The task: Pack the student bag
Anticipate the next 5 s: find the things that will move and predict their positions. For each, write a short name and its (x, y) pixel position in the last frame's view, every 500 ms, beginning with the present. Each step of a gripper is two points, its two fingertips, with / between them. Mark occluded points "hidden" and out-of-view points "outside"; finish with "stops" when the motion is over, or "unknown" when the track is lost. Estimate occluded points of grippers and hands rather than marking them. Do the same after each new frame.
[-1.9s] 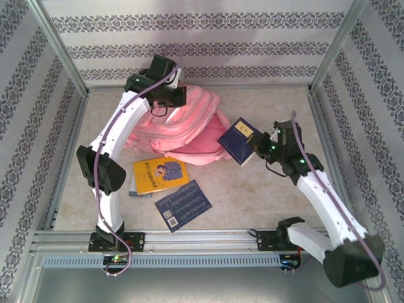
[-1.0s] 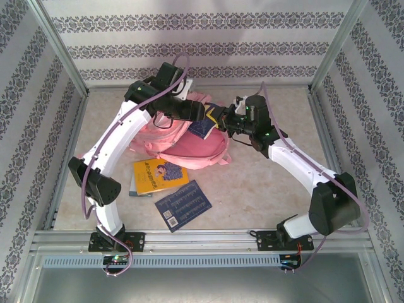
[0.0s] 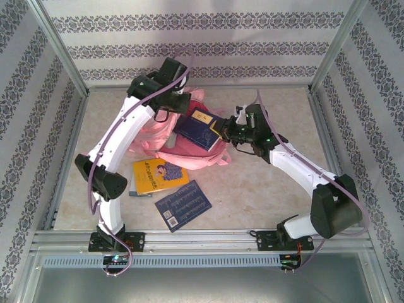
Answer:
pink backpack: (179, 131) (178, 132) (178, 134) (175, 128) (172, 125) (169, 123) stops
navy blue book: (200, 129) (191, 125) (181, 122) (173, 115) hidden hidden hidden hidden hidden hidden hidden
navy blue book: (183, 206) (183, 206) (183, 206) (183, 206) (183, 206) (183, 206) (183, 206) (191, 202) (204, 196) (205, 195) (201, 196)
robot's left gripper: (181, 105)/(182, 105) (178, 106)/(178, 106) (180, 107)/(181, 107) (181, 104)/(181, 105) (180, 95)/(181, 95) (168, 115)/(182, 112) (146, 191)/(158, 184) (149, 199)/(161, 191) (164, 198)/(176, 192) (177, 196)/(188, 193) (177, 197)/(186, 194)
robot's right gripper: (211, 127)/(212, 129) (200, 129)/(201, 131) (191, 123)/(192, 125) (176, 108)/(181, 119) (194, 107)/(205, 116) (208, 150)/(222, 151) (188, 190)/(196, 188) (191, 195)/(197, 193) (211, 178)/(221, 179) (219, 179)/(229, 182) (215, 184)/(223, 186)

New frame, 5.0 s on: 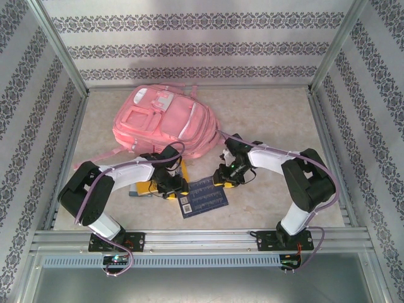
navy blue book: (201, 196) (201, 196) (200, 195) (198, 194) (198, 190) (202, 187) (204, 174) (200, 137) (197, 105) (202, 107) (217, 125)
robot's left gripper: (177, 197)/(186, 194) (177, 196)/(186, 194) (174, 187)/(189, 189) (189, 188)/(202, 203) (202, 188)/(212, 206) (199, 187)/(204, 197) (201, 179)/(202, 181) (198, 126)/(200, 126) (193, 104)/(194, 102) (194, 107)/(194, 105) (189, 114)/(193, 101)
robot's right gripper: (215, 184)/(223, 186) (218, 186)/(219, 186) (220, 185)/(220, 185) (217, 184)/(218, 184) (218, 177)/(218, 177) (217, 175)/(217, 176) (227, 154)/(233, 163) (236, 128)/(244, 138) (221, 110)/(225, 127) (218, 99)/(217, 107) (222, 106)/(222, 107)

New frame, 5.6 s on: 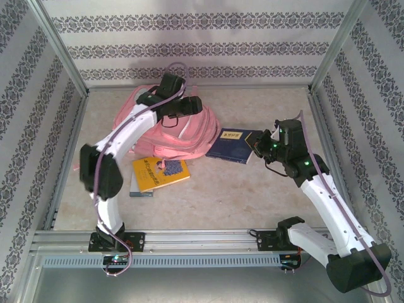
pink backpack: (167, 122) (167, 122) (173, 124) (182, 132) (188, 140) (189, 140) (193, 141) (190, 140) (188, 138) (186, 137) (184, 131)
navy blue book: (234, 146) (239, 152) (241, 146) (230, 134) (212, 126) (209, 124) (210, 126) (206, 135) (201, 130) (188, 123) (187, 121)
robot's left gripper: (182, 110)/(198, 107) (192, 116)/(202, 115) (195, 117)/(196, 117) (189, 99)/(189, 99) (192, 110)/(206, 110) (196, 120)/(209, 124) (205, 122)/(206, 122) (193, 113)/(194, 113) (189, 111)/(190, 111) (190, 107)/(190, 107) (188, 100)/(188, 100)
robot's right gripper: (247, 139)/(247, 140) (255, 147)/(256, 148) (256, 145)/(258, 147) (244, 122)/(246, 123) (218, 118)/(219, 119) (215, 116)/(216, 117) (217, 119)/(217, 120) (220, 132)/(221, 133) (215, 123)/(215, 125) (191, 121)/(192, 122) (185, 110)/(194, 119)

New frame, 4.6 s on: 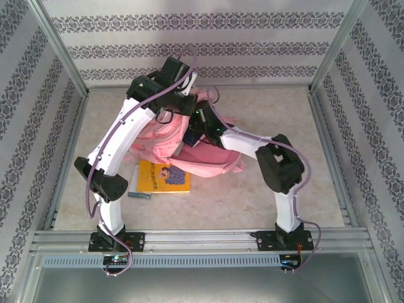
pink backpack: (186, 137) (184, 130) (184, 127) (183, 127) (184, 126) (186, 126) (187, 126) (187, 125) stops
yellow illustrated book: (163, 176) (163, 176) (163, 176) (163, 176) (164, 176) (166, 177) (173, 182) (177, 183) (181, 184) (186, 185) (185, 185)
thin grey book: (143, 181) (143, 181) (143, 181) (143, 181) (143, 181) (145, 183) (155, 193) (161, 196) (166, 199) (172, 202) (172, 202)
robot's left gripper: (190, 107)/(190, 107) (189, 99)/(190, 99) (199, 99)/(207, 99) (154, 119)/(172, 116) (131, 169)/(145, 160) (141, 171)/(153, 163) (150, 183)/(162, 176) (172, 188)/(185, 184) (175, 174)/(188, 173) (179, 171)/(189, 169) (187, 167)/(192, 166)
robot's right gripper: (181, 114)/(185, 120) (192, 109)/(201, 118) (228, 132)/(240, 137) (207, 153)/(220, 152) (185, 178)/(196, 177) (182, 182)/(193, 182) (191, 180)/(201, 181) (214, 171)/(224, 174) (204, 186)/(212, 190) (198, 189)/(204, 193) (199, 187)/(204, 192)

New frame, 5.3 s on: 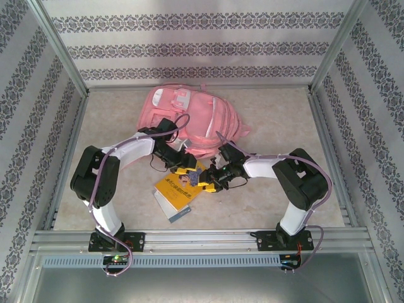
yellow illustrated book: (184, 185) (190, 181) (192, 180) (193, 181) (197, 181) (204, 182) (206, 182) (208, 179) (204, 172) (199, 148) (199, 160)
robot's left gripper: (189, 172)/(196, 170) (173, 166)/(184, 163) (178, 172)/(189, 170) (179, 170)/(191, 169) (178, 167)/(190, 166) (189, 172)/(201, 172) (193, 170)/(201, 168) (201, 174)/(203, 173) (198, 171)/(200, 171) (190, 145)/(192, 147) (189, 158)/(190, 161)
robot's right gripper: (199, 184)/(204, 188) (214, 175)/(220, 179) (218, 177)/(225, 182) (220, 182)/(228, 186) (218, 184)/(227, 189) (209, 183)/(218, 191) (211, 181)/(219, 189) (212, 181)/(219, 189) (233, 167)/(244, 174) (236, 127)/(247, 129) (232, 150)/(244, 132)

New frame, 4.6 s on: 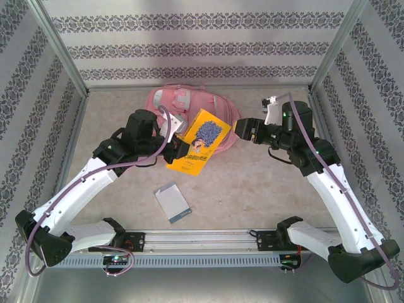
pink backpack: (192, 120) (192, 120) (192, 120) (193, 121) (193, 122) (193, 122) (193, 122) (193, 123) (195, 128) (197, 133) (198, 136)
yellow illustrated book: (198, 142) (199, 164) (210, 163) (226, 154) (242, 145) (263, 150) (267, 152) (263, 151) (247, 137) (231, 122) (227, 124)
robot's left gripper: (190, 144)/(192, 146) (188, 162)/(189, 166) (186, 175)/(186, 178) (187, 173)/(187, 176) (200, 123)/(210, 133) (206, 110)/(216, 109) (214, 115)/(220, 113) (218, 115)/(218, 115) (201, 100)/(201, 100) (195, 105)/(205, 103) (208, 111)/(222, 112)
robot's right gripper: (234, 125)/(244, 127) (229, 157)/(239, 135) (216, 177)/(218, 155) (212, 176)/(212, 173) (249, 146)/(252, 145) (273, 149)/(276, 151) (272, 150)/(275, 152) (274, 151)/(277, 153) (264, 131)/(267, 133) (233, 120)/(235, 122) (226, 119)/(227, 122)

